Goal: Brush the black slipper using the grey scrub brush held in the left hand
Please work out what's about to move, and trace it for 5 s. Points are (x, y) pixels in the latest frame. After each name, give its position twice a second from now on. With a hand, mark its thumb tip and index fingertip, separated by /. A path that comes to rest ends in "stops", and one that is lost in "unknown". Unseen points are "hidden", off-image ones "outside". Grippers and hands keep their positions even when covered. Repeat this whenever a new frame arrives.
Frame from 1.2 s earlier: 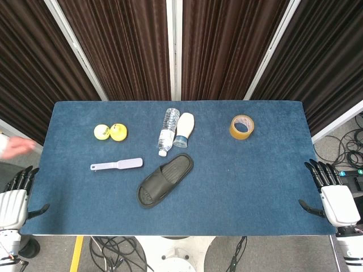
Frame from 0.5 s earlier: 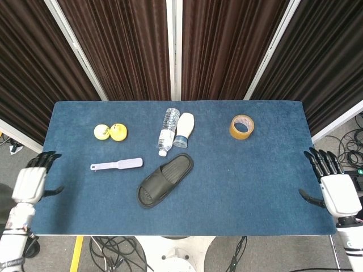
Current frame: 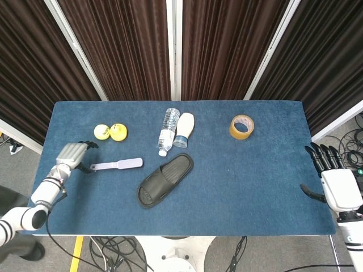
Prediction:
grey scrub brush: (117, 164) (117, 165) (118, 166) (119, 167) (121, 158) (122, 163) (126, 181) (131, 187) (136, 181) stops
left robot hand: (94, 171)/(98, 147) (104, 177)/(109, 159) (111, 181)/(114, 165) (113, 183)/(115, 168) (113, 173)/(115, 161) (115, 172)/(118, 162) (119, 186)/(122, 176) (124, 192)/(128, 182) (129, 186)/(133, 177) stops
right robot hand: (301, 185)/(305, 147) (303, 186)/(308, 148) (304, 187)/(310, 149) (304, 188)/(310, 150) (302, 189)/(306, 151) (269, 189)/(262, 154) (217, 188)/(195, 160) (192, 186)/(167, 163) (188, 182)/(166, 163) stops

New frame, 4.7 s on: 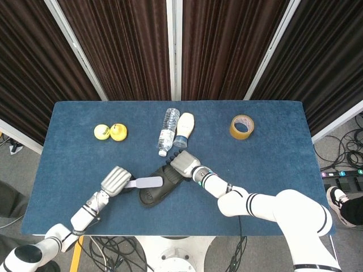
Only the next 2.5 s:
grey scrub brush: (137, 183) (136, 177) (135, 180) (136, 195) (113, 169) (109, 168)
left robot hand: (130, 188)/(135, 180) (129, 182)/(134, 174) (129, 185)/(133, 177) (129, 199)/(134, 190) (105, 177)/(107, 168) (110, 178)/(105, 152)
right robot hand: (187, 180)/(166, 162) (187, 180)/(167, 162) (187, 180)/(167, 162) (188, 181)/(167, 162) (193, 184)/(168, 159) (227, 171)/(208, 138)

